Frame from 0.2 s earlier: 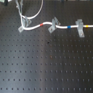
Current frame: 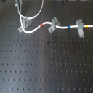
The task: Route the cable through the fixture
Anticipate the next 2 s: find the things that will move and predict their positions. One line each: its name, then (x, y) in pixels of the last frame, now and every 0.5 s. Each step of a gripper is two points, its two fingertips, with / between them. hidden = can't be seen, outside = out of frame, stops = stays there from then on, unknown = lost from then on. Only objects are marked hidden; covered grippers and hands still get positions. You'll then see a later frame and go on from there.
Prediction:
white cable with colored bands: (37, 28) (37, 29) (37, 30) (38, 31) (39, 29)
robot gripper: (19, 13)/(21, 13) (20, 12)/(22, 12) (21, 10)/(23, 10) (24, 11)/(26, 10) (26, 10)/(28, 10)

